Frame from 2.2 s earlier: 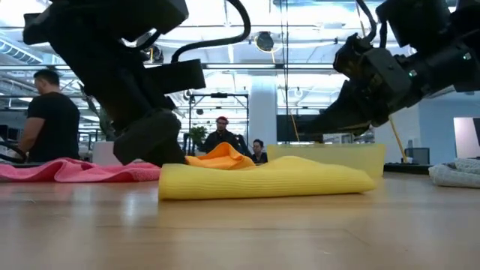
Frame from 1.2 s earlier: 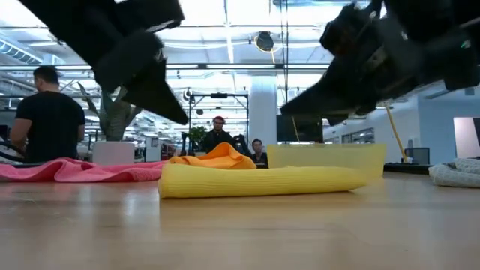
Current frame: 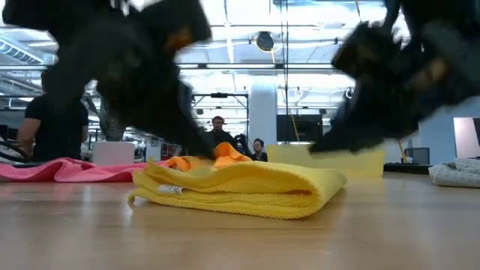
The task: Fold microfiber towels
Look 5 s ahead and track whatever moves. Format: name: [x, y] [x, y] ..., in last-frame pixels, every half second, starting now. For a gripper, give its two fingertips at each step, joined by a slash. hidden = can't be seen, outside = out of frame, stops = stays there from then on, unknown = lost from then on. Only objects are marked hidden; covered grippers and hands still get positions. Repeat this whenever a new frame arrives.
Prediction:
yellow microfiber towel: [241, 189] [254, 186] [266, 183] [274, 181] [276, 183] [278, 184] [276, 184] [274, 183] [274, 180] [285, 175] [292, 172]
robot's left gripper: [212, 160]/[211, 161] [195, 162]/[194, 163] [241, 148]/[242, 148] [215, 161]/[216, 163] [231, 168]/[232, 169] [230, 164]/[230, 165] [231, 161]/[232, 162] [228, 160]/[228, 162] [221, 151]/[222, 152] [228, 152]/[228, 153] [210, 179]/[208, 182]
robot's right gripper: [304, 168]/[304, 168] [295, 157]/[295, 157] [306, 182]/[306, 182] [326, 181]/[326, 181] [312, 187]/[312, 187] [319, 163]/[319, 163] [289, 156]/[273, 152] [279, 220]/[267, 203] [282, 218]/[281, 216] [301, 185]/[300, 185] [305, 186]/[304, 186]

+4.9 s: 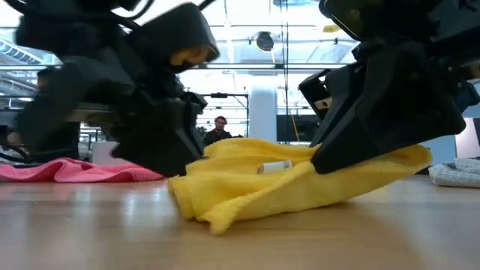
yellow microfiber towel: [285, 180] [310, 144] [288, 131] [264, 137] [256, 137] [253, 147] [254, 162] [253, 167] [248, 167] [244, 168] [241, 169]
robot's left gripper: [214, 188]/[212, 190] [214, 169]/[213, 172] [201, 148]/[199, 151] [170, 150]/[170, 152] [197, 169]/[196, 170] [201, 165]/[200, 166] [204, 160]/[204, 161] [204, 138]/[204, 139] [195, 111]/[193, 111] [189, 102]/[187, 102] [188, 100]/[186, 100]
robot's right gripper: [305, 187]/[303, 186] [343, 125]/[341, 126] [291, 104]/[290, 105] [294, 103]/[293, 104] [264, 71]/[264, 73] [241, 126]/[241, 127] [239, 157]/[239, 158] [236, 136]/[236, 137] [230, 168]/[230, 168] [227, 150]/[227, 150] [222, 154]/[222, 155]

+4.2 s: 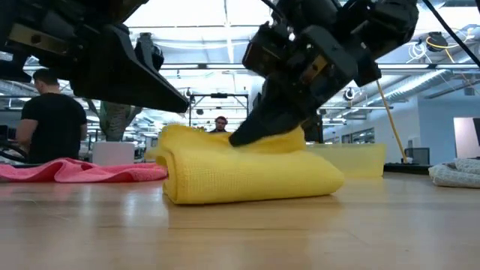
yellow microfiber towel: [246, 167] [243, 168] [240, 169] [239, 170] [245, 171] [251, 171] [257, 172] [258, 171] [262, 171] [266, 172] [271, 173]
robot's left gripper: [187, 108]/[184, 108] [188, 100]/[186, 100] [188, 101]/[186, 100] [188, 103]/[185, 103] [199, 117]/[197, 117] [211, 134]/[210, 134] [207, 174]/[207, 175] [228, 144]/[228, 144] [217, 170]/[217, 170] [228, 152]/[229, 153] [223, 172]/[224, 172]
robot's right gripper: [228, 154]/[228, 155] [225, 148]/[225, 149] [223, 150]/[222, 154] [240, 115]/[237, 119] [276, 178]/[276, 179] [263, 127]/[263, 127] [286, 192]/[286, 192] [270, 155]/[270, 155] [278, 170]/[278, 170] [271, 160]/[271, 160] [289, 190]/[289, 190]

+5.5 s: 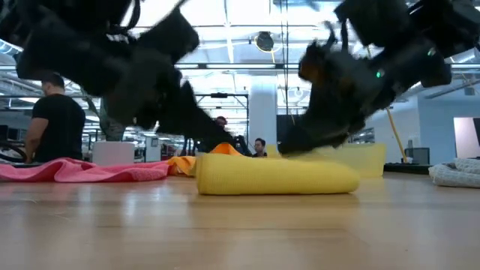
yellow microfiber towel: [276, 173] [277, 173] [278, 173] [279, 172] [279, 173] [279, 171] [280, 162] [283, 116] [292, 114] [298, 136] [298, 144]
robot's left gripper: [232, 142]/[232, 143] [221, 162]/[222, 163] [222, 148]/[223, 148] [217, 178]/[218, 179] [217, 179]/[218, 180] [216, 180]/[217, 181] [207, 170]/[207, 171] [169, 141]/[170, 142] [181, 133]/[181, 134] [190, 128]/[190, 130] [195, 124]/[196, 126]
robot's right gripper: [278, 161]/[279, 164] [289, 187]/[290, 187] [283, 150]/[283, 152] [289, 165]/[289, 165] [301, 158]/[283, 152] [280, 192]/[268, 170] [280, 189]/[280, 188] [281, 74]/[281, 74] [295, 99]/[295, 99] [297, 151]/[297, 151] [297, 157]/[297, 157]

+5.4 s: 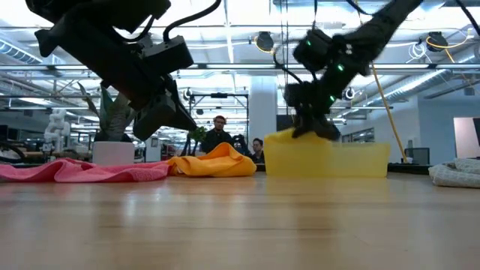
yellow microfiber towel: [299, 150] [302, 140] [306, 130] [309, 158] [311, 161] [311, 161] [314, 162] [317, 162] stops
robot's left gripper: [195, 126]/[196, 128] [196, 123]/[197, 125] [195, 122]/[195, 124] [194, 121]/[194, 122] [194, 122]/[195, 124] [198, 121]/[199, 122] [216, 104]/[217, 105] [243, 106]/[244, 106] [244, 105]/[245, 105] [241, 103]/[242, 104] [239, 107]/[240, 108]
robot's right gripper: [294, 142]/[294, 142] [301, 157]/[301, 156] [306, 116]/[306, 116] [298, 153]/[298, 152] [299, 162]/[299, 159] [292, 133]/[294, 134] [299, 169]/[299, 169] [311, 166]/[311, 166] [306, 152]/[306, 152] [304, 162]/[304, 162] [295, 157]/[295, 157]

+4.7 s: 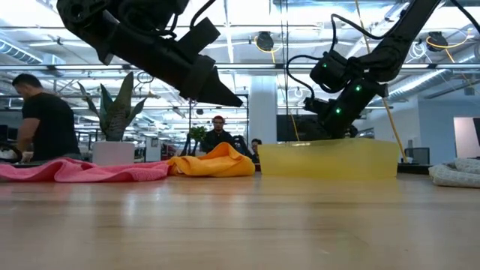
translucent yellow plastic bin: [329, 159] [332, 159] [334, 159] [334, 159] [336, 160] [336, 160] [320, 160] [318, 160] [325, 160] stops
robot's left gripper: [240, 105]/[241, 105] [239, 107]/[240, 108] [238, 110]/[238, 111] [237, 110]/[238, 110] [238, 108]/[239, 108] [238, 107]/[239, 107] [238, 107]/[239, 107] [237, 109]/[238, 110] [218, 106]/[219, 107] [187, 85]/[187, 85] [186, 85]/[186, 86]
robot's right gripper: [310, 161]/[310, 161] [298, 167]/[298, 167] [302, 155]/[302, 155] [319, 169]/[319, 169] [309, 148]/[309, 148] [306, 155]/[313, 157] [306, 160]/[306, 160] [325, 159]/[325, 159] [328, 139]/[327, 136] [350, 128]/[345, 128] outside

